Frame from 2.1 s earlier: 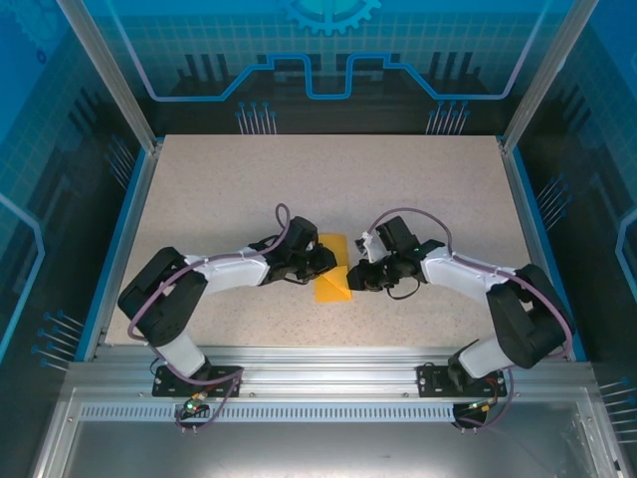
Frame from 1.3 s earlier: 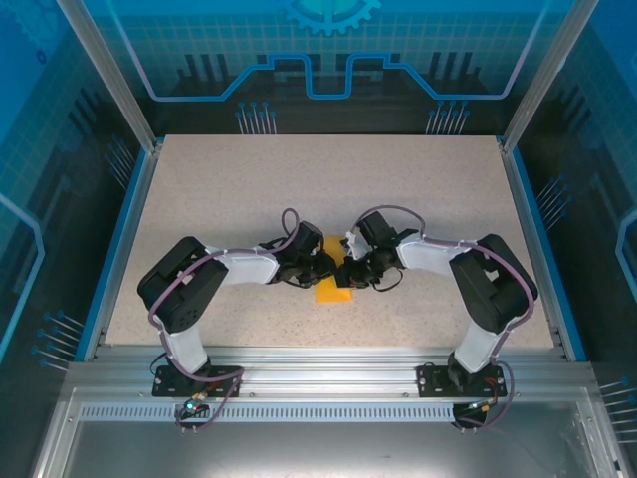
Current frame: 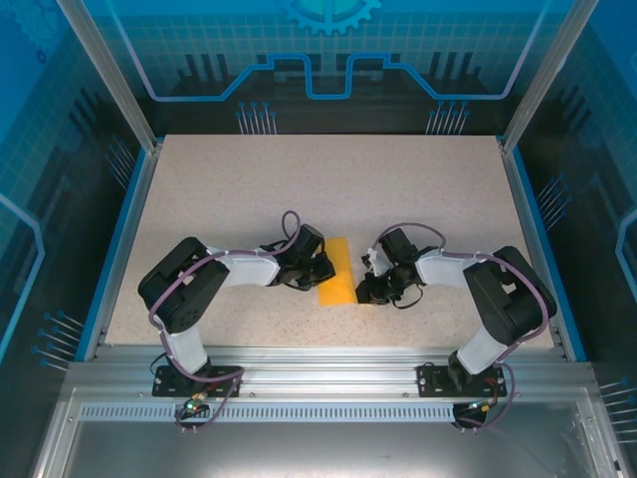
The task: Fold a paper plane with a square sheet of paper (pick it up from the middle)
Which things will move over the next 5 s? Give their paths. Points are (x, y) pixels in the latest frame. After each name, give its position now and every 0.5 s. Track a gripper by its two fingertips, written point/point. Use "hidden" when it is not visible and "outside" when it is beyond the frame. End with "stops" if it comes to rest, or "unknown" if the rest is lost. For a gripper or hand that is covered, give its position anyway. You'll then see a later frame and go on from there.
orange folded paper: (334, 272) (333, 270) (334, 271) (334, 271) (334, 271) (334, 271) (334, 271) (336, 271) (349, 269) (362, 267) (358, 271)
robot's left gripper: (328, 275)/(331, 274) (326, 277)/(329, 275) (328, 268)/(334, 265) (327, 271)/(330, 270) (327, 278)/(329, 277) (327, 279)/(329, 277) (325, 280)/(327, 278) (325, 279)/(328, 278) (314, 265)/(322, 262) (274, 277)/(286, 271) (252, 284)/(266, 276)
robot's right gripper: (357, 302)/(359, 302) (361, 290)/(368, 290) (349, 283)/(361, 284) (346, 283)/(355, 285) (346, 285)/(356, 286) (345, 286)/(354, 287) (345, 284)/(356, 285) (345, 285)/(349, 286) (359, 271)/(359, 271) (399, 264)/(399, 263) (336, 294)/(343, 291)

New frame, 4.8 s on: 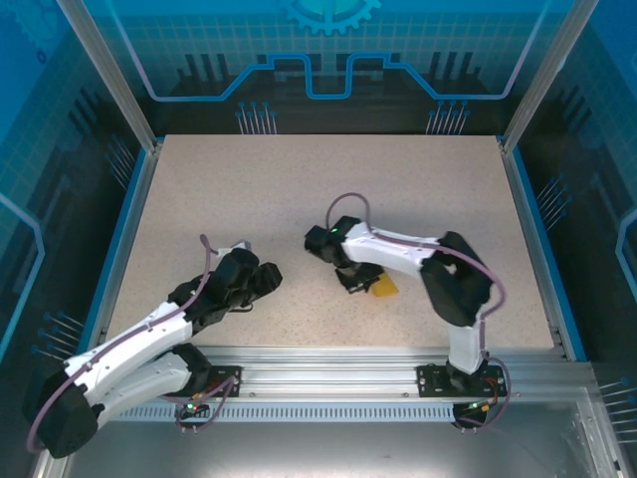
orange folded paper: (370, 266) (351, 274) stops
robot's left gripper: (263, 280)/(276, 273) (250, 291)/(264, 284) (300, 287)/(316, 282) (315, 289)/(333, 283) (313, 290)/(331, 283) (312, 289)/(330, 282) (313, 290)/(329, 284) (324, 280)/(338, 274) (337, 273)/(350, 268) (340, 268)/(352, 264) (344, 291)/(350, 290)
robot's right gripper: (369, 283)/(372, 281) (321, 291)/(336, 286) (381, 273)/(403, 277) (368, 283)/(386, 287) (363, 281)/(381, 285) (363, 284)/(379, 287) (360, 299)/(376, 302) (366, 294)/(380, 297) (366, 295)/(380, 298) (371, 288)/(384, 292) (372, 288)/(385, 292)

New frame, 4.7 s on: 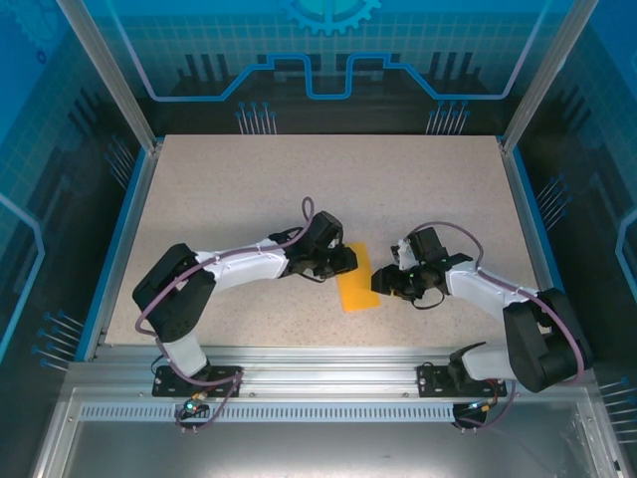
robot's left gripper: (346, 269)/(354, 266) (348, 299)/(353, 298) (344, 304)/(349, 303) (341, 307)/(345, 306) (341, 303)/(346, 302) (337, 295)/(342, 294) (337, 294)/(342, 293) (336, 285)/(341, 283) (339, 257)/(344, 256) (329, 255)/(333, 253) (328, 255)/(333, 253)

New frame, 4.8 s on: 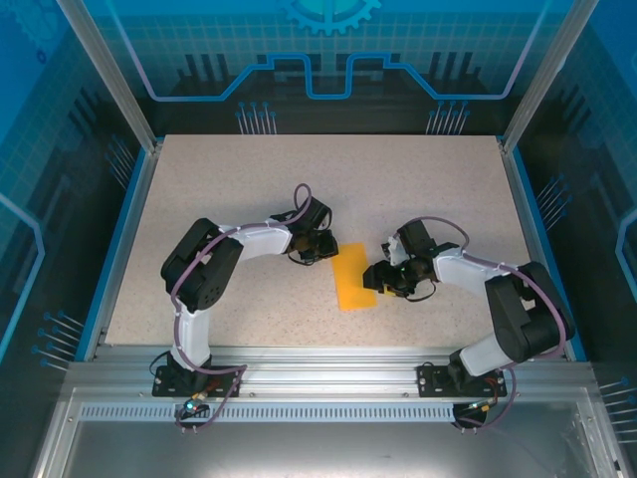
robot's left gripper: (328, 254)/(333, 253) (329, 257)/(335, 255) (338, 257)/(345, 255) (338, 270)/(343, 268) stops
robot's right gripper: (364, 286)/(379, 291) (365, 288)/(377, 292) (364, 289)/(376, 292) (366, 288)/(380, 291) (363, 291)/(376, 294) (359, 294)/(370, 297) (361, 290)/(375, 294) (342, 305)/(359, 311) (336, 306)/(352, 315) (337, 301)/(350, 310) (341, 288)/(356, 299)

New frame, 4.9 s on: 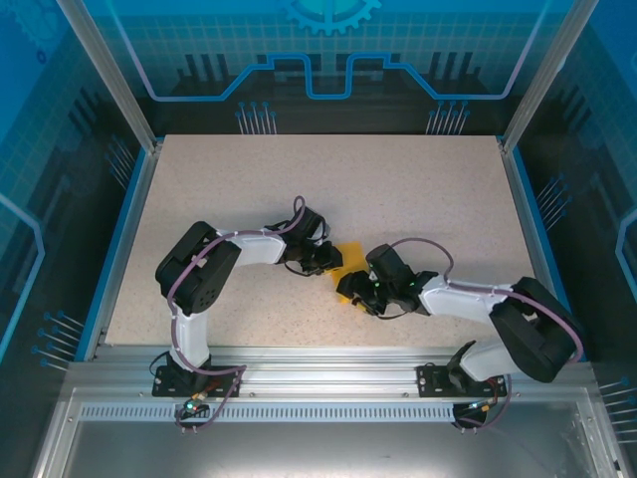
robot's left gripper: (335, 269)/(340, 266) (335, 269)/(340, 266) (335, 269)/(340, 266) (334, 269)/(340, 267) (332, 272)/(342, 268) (341, 292)/(359, 298) (348, 298)/(370, 309) (350, 293)/(371, 305) (351, 295)/(358, 298) (347, 296)/(347, 296) (344, 293)/(345, 293)
robot's right gripper: (339, 291)/(353, 302) (349, 280)/(365, 291) (354, 276)/(369, 286) (359, 275)/(369, 280) (361, 278)/(363, 279) (361, 281)/(363, 282) (361, 279)/(363, 280) (361, 279)/(362, 280) (361, 280)/(363, 281) (366, 279)/(371, 281) (353, 263)/(356, 264)

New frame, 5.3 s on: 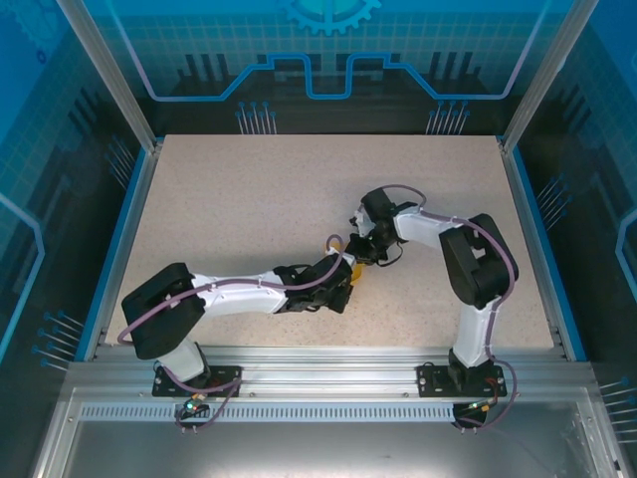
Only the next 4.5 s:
robot's left gripper: (343, 293)/(344, 293) (337, 286)/(337, 286) (334, 287)/(334, 287) stops
robot's right gripper: (347, 263)/(350, 264) (348, 266)/(350, 265) (348, 266)/(351, 266) (348, 267)/(351, 267) (348, 267)/(351, 266) (347, 267)/(351, 266) (347, 267)/(351, 267) (347, 267)/(351, 266) (361, 254)/(363, 254) (345, 283)/(347, 284)

